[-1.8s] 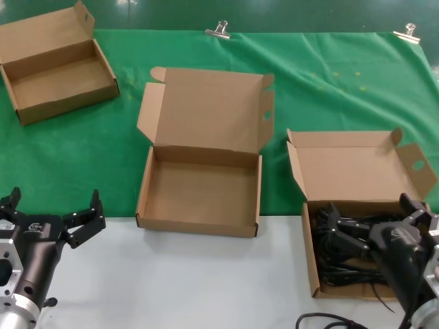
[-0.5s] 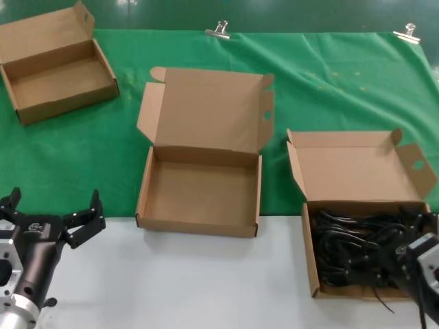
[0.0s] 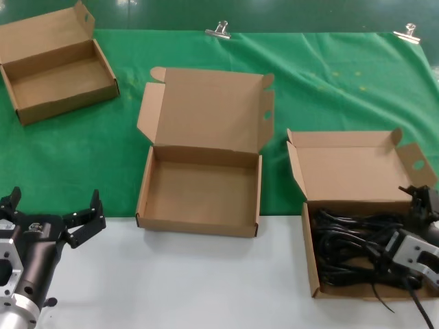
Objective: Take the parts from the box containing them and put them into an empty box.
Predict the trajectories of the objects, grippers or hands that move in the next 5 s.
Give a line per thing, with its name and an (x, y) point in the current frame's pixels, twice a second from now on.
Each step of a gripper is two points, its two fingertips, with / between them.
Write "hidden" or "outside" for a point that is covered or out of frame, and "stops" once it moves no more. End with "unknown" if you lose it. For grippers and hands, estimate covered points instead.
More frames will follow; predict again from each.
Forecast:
bundled black power cord: (364, 242) (363, 237) (363, 237) (362, 236) (361, 236) (360, 226) (360, 222) (361, 218) (320, 192) (251, 166) (209, 162)
open cardboard box of cords: (367, 213) (367, 210) (367, 210) (367, 210) (367, 210) (360, 206) stops
robot's right gripper: (370, 243)/(403, 186) (368, 236)/(394, 177) (375, 250)/(400, 190) (369, 248)/(391, 190) (362, 246)/(381, 193) (357, 235)/(371, 201) (359, 230)/(365, 216) (362, 224)/(366, 215) (319, 193)/(324, 183) (246, 154)/(249, 145) (211, 163)/(214, 154)

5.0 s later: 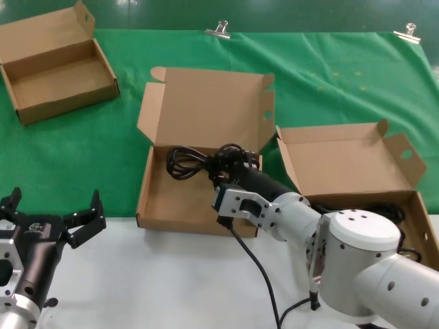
bundled black power cord: (209, 162) (193, 173) (187, 178) stops
robot's right gripper: (211, 163)/(214, 154) (210, 168)/(214, 155) (226, 175)/(239, 146) (228, 184)/(254, 139) (221, 183)/(268, 132) (234, 176)/(293, 134) (265, 177)/(330, 148) (309, 190)/(378, 174) (337, 203)/(407, 194) stops

